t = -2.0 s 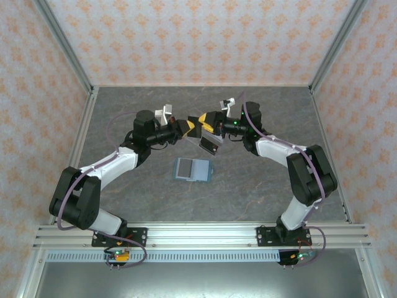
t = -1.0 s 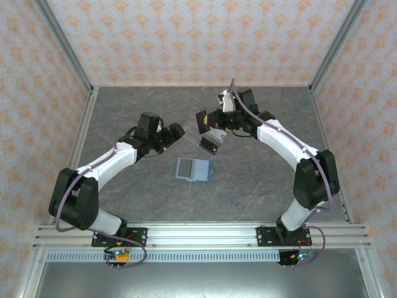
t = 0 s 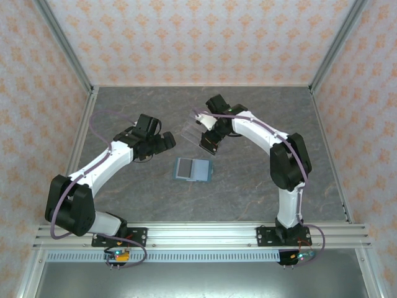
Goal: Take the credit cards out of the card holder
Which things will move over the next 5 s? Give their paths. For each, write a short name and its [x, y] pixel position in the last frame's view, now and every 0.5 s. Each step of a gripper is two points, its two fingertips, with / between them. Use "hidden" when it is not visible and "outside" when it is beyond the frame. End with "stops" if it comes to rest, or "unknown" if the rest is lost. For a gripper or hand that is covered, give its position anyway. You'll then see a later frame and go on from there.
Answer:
robot's left gripper: [150, 151]/[170, 143] [150, 152]/[170, 144] [150, 152]/[170, 144] [147, 153]/[167, 145] [140, 158]/[160, 149] [140, 160]/[160, 150] [145, 161]/[163, 152] [155, 161]/[168, 155] [175, 164]/[180, 162] [178, 167]/[182, 165] [178, 167]/[184, 165]
robot's right gripper: [210, 139]/[210, 139] [210, 139]/[210, 139] [209, 140]/[211, 137] [207, 135]/[217, 131] [187, 159]/[198, 158] [188, 159]/[199, 160] [189, 162]/[199, 162] [193, 162]/[199, 162] stops

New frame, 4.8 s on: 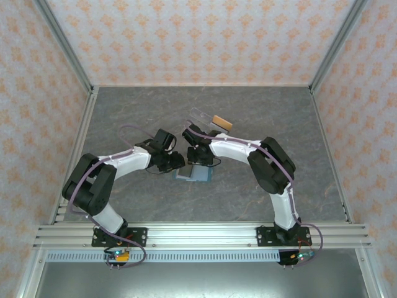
black card with printed logo: [186, 168] [187, 168] [189, 168] [191, 168] [194, 169] [198, 169] [199, 169] [198, 169] [198, 169] [198, 169] [195, 168]
robot's left gripper: [178, 167]/[183, 165] [180, 167]/[185, 166] [183, 166]/[187, 165] [189, 164]/[194, 161] [195, 163]/[204, 160] [185, 163]/[190, 160] [188, 166]/[192, 164] [190, 167]/[195, 165] stops
robot's right gripper: [193, 162]/[199, 162] [192, 162]/[198, 163] [192, 161]/[200, 162] [199, 147]/[208, 150] [206, 145]/[214, 147] [200, 159]/[207, 160] [201, 166]/[207, 166] stops

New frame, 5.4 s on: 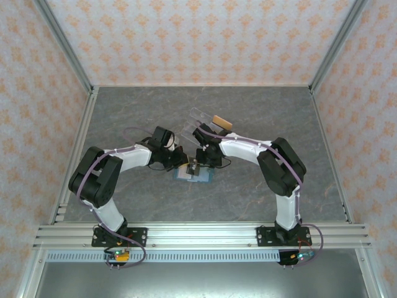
black card with printed logo: [193, 166] [194, 166] [195, 168] [195, 168] [191, 164] [184, 149] [188, 132] [189, 131] [202, 133] [207, 137] [209, 140]
robot's left gripper: [188, 163]/[188, 163] [188, 163]/[188, 163] [189, 165]/[191, 163] [190, 164]/[191, 163] [185, 160]/[186, 160] [178, 144]/[178, 144] [182, 129]/[182, 129] [182, 129]/[182, 129] [167, 145]/[177, 136] [154, 155]/[171, 143] [156, 155]/[173, 144]
robot's right gripper: [201, 165]/[205, 166] [198, 165]/[202, 165] [198, 166]/[201, 166] [198, 166]/[201, 166] [195, 160]/[204, 161] [190, 134]/[202, 138] [187, 125]/[193, 131] [188, 127]/[190, 129] [202, 131]/[202, 131] [210, 132]/[210, 132] [209, 136]/[209, 136]

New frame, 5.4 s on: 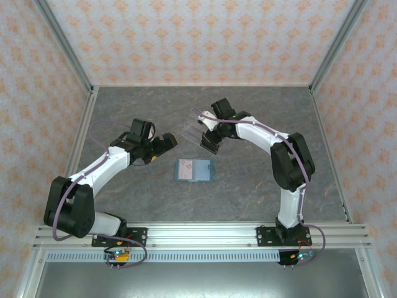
robot's left gripper: [157, 155]/[174, 144] [158, 155]/[174, 144] [155, 158]/[172, 147] [152, 162]/[170, 151] [164, 164]/[178, 156] [175, 165]/[181, 162] [178, 164]/[180, 163] stops
robot's right gripper: [209, 137]/[209, 137] [208, 139]/[211, 135] [197, 139]/[207, 136] [190, 159]/[195, 160] [191, 163]/[195, 164] [191, 164]/[194, 164] [191, 164]/[194, 165] [191, 164]/[194, 165] [191, 164]/[193, 165] [193, 163]/[193, 163] [194, 162]/[194, 162]

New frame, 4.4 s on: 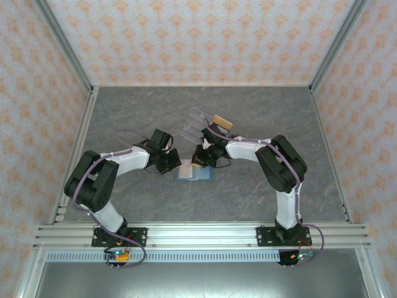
pale pink patterned card: [185, 168] [186, 168] [188, 169] [188, 168] [191, 163] [193, 158] [195, 152] [195, 145] [195, 137] [202, 131] [212, 126]
robot's left gripper: [180, 165]/[180, 165] [179, 165]/[180, 165] [180, 165]/[180, 165] [180, 165]/[180, 165] [179, 166]/[180, 165] [178, 165]/[186, 160] [179, 152]/[188, 144] [188, 140]/[190, 134] [191, 134]/[191, 134] [191, 135]/[191, 134] [168, 149]/[178, 137]
robot's right gripper: [192, 164]/[192, 164] [193, 162]/[193, 162] [192, 163]/[196, 164] [192, 164]/[195, 165] [195, 164]/[195, 164] [200, 155]/[200, 155] [201, 143]/[201, 143] [200, 130]/[200, 130] [200, 128]/[202, 130] [199, 132]/[199, 132] [218, 124]/[218, 124]

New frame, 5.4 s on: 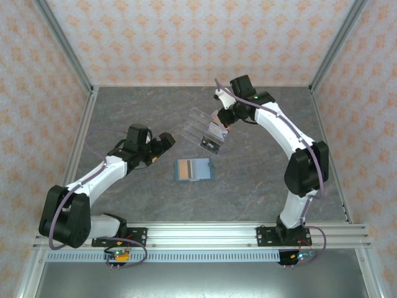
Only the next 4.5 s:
pale pink patterned card: [220, 122] [219, 126] [219, 129] [218, 132] [218, 132] hidden [218, 132] stops
robot's left gripper: [158, 154]/[173, 142] [152, 156]/[168, 144] [153, 157]/[170, 146] [153, 157]/[170, 146] [153, 157]/[170, 146] [148, 160]/[166, 149] [146, 161]/[164, 150] [151, 162]/[169, 151] [162, 163]/[171, 157] [176, 168]/[180, 166]
robot's right gripper: [220, 118]/[220, 118] [216, 122]/[216, 122] [218, 124]/[218, 124] [217, 128]/[218, 127] [213, 126]/[220, 120] [201, 143]/[211, 141] [188, 163]/[198, 162] [190, 164]/[198, 162] stops

